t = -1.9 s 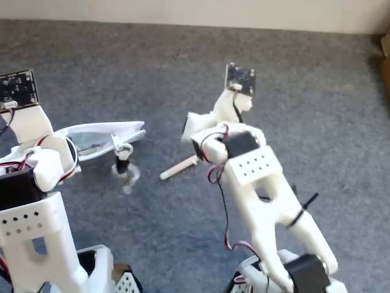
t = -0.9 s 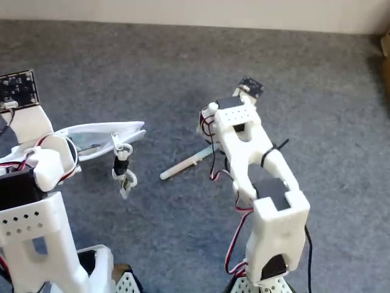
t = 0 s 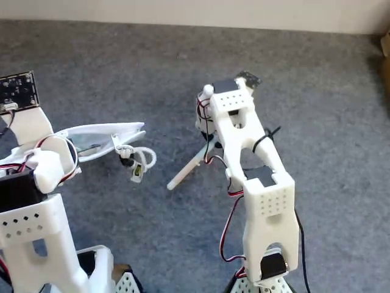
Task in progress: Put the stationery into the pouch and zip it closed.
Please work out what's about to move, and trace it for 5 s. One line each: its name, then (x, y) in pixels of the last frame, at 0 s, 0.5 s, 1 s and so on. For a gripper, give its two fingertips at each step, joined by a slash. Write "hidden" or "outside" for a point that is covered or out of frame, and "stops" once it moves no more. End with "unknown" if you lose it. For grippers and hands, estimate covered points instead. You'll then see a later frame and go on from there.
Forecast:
pink and blue pastel pen: (197, 159) (193, 156) (197, 157) (200, 158) (200, 162) (190, 164) (177, 154) (174, 132) (177, 98) (168, 87) (107, 136)
right gripper: (209, 140)/(217, 146) (203, 136)/(211, 143) (207, 132)/(216, 138) (211, 128)/(220, 133) (209, 130)/(218, 135) (197, 128)/(208, 132) (188, 128)/(200, 131) (192, 110)/(205, 114) (204, 84)/(215, 79) (193, 73)/(205, 71) (111, 123)/(131, 114)

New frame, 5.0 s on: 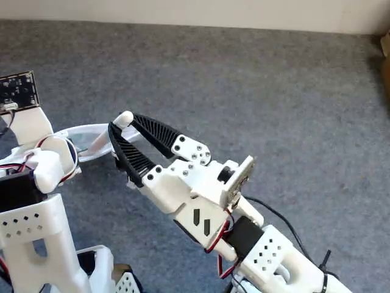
pink and blue pastel pen: (107, 136) (101, 143) (88, 151) (84, 153) stops
right gripper: (111, 123)/(131, 114) (106, 134)/(117, 121) (95, 157)/(106, 134) (94, 177)/(102, 157) (99, 176)/(105, 167) (114, 178)/(126, 159) (115, 179)/(126, 160) (118, 169)/(132, 155) (117, 162)/(134, 151) (113, 161)/(129, 149) (113, 158)/(128, 148)

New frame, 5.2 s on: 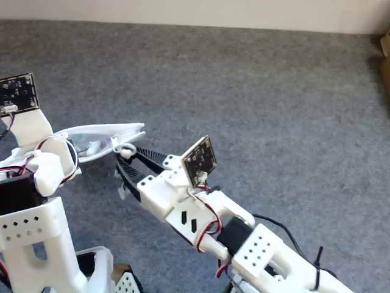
pink and blue pastel pen: (84, 153) (124, 153) (163, 153) (188, 155) (206, 157) (206, 153) (206, 151) (204, 149) (199, 150) stops
translucent mesh zipper pouch: (91, 144) (127, 147) (163, 151) (190, 156) (211, 162) (213, 159) (214, 157) (212, 154) (205, 152) (203, 151) (202, 151)
green and white glue stick: (78, 145) hidden hidden hidden (222, 143) (223, 140) (222, 136) (222, 133) hidden hidden hidden
blue-capped pen: hidden hidden hidden hidden (220, 155) (221, 152) (222, 149) (219, 145) (212, 143) (209, 143) (207, 143)
cream pen: (80, 153) hidden hidden hidden (212, 155) (212, 152) (212, 149) (212, 148) hidden hidden hidden
left gripper: (58, 148)/(63, 151) (99, 142)/(104, 146) (140, 137)/(145, 141) (161, 148)/(164, 153) (173, 164)/(175, 169) (179, 167)/(182, 172) (189, 163)/(191, 168) (193, 162)/(195, 167) (188, 166)/(190, 170) stops
right gripper: (116, 155)/(130, 147) (137, 184)/(150, 175) (158, 213)/(170, 203) (176, 212)/(188, 202) (191, 201)/(204, 192) (200, 194)/(214, 184) (202, 194)/(215, 185) (206, 186)/(219, 178) (211, 168)/(223, 163) (224, 154)/(234, 151) (251, 133)/(257, 133)

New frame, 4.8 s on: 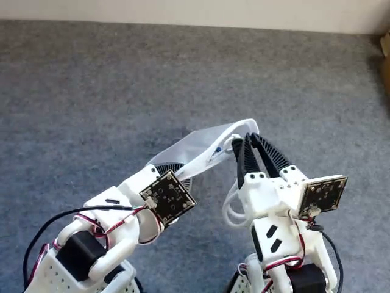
pink and blue pastel pen: (196, 150) (196, 150) (196, 150) (195, 148) (196, 149) (196, 150) (195, 153) (194, 157) (193, 164) (188, 178) (182, 193)
translucent mesh zipper pouch: (202, 151) (202, 150) (202, 150) (200, 147) (201, 148) (202, 149) (202, 153) (201, 157) (200, 163) (197, 181) (193, 198)
green and white glue stick: hidden hidden hidden hidden hidden hidden hidden hidden (206, 145) (203, 153) (201, 162)
blue-capped pen: (207, 143) (207, 143) (207, 143) (204, 142) (205, 142) (206, 143) (206, 146) (206, 150) (206, 157) (204, 171) (202, 185)
cream pen: hidden hidden hidden hidden hidden hidden hidden hidden (199, 159) (197, 172) (195, 185)
small white eraser: hidden hidden hidden hidden hidden hidden hidden hidden (163, 156) (162, 161) (161, 165)
left gripper: (186, 165)/(191, 168) (186, 165)/(190, 168) (185, 164)/(190, 167) (184, 163)/(188, 166) (186, 163)/(190, 166) (187, 163)/(192, 167) (185, 164)/(191, 169) (183, 165)/(189, 171) (171, 164)/(192, 186) (141, 171)/(156, 184) (111, 177)/(120, 183)
right gripper: (247, 134)/(253, 133) (259, 132)/(264, 132) (231, 168)/(254, 160) (213, 156)/(233, 147) (234, 142)/(250, 136) (255, 127)/(267, 124) (264, 131)/(274, 129) (269, 139)/(278, 137) (274, 150)/(293, 156) (268, 163)/(286, 167) (262, 175)/(278, 179)

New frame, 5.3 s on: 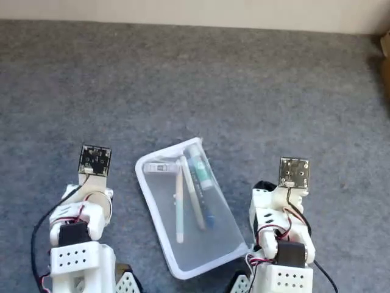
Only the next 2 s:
right gripper: (258, 183)/(274, 186) (257, 203)/(264, 204) stops

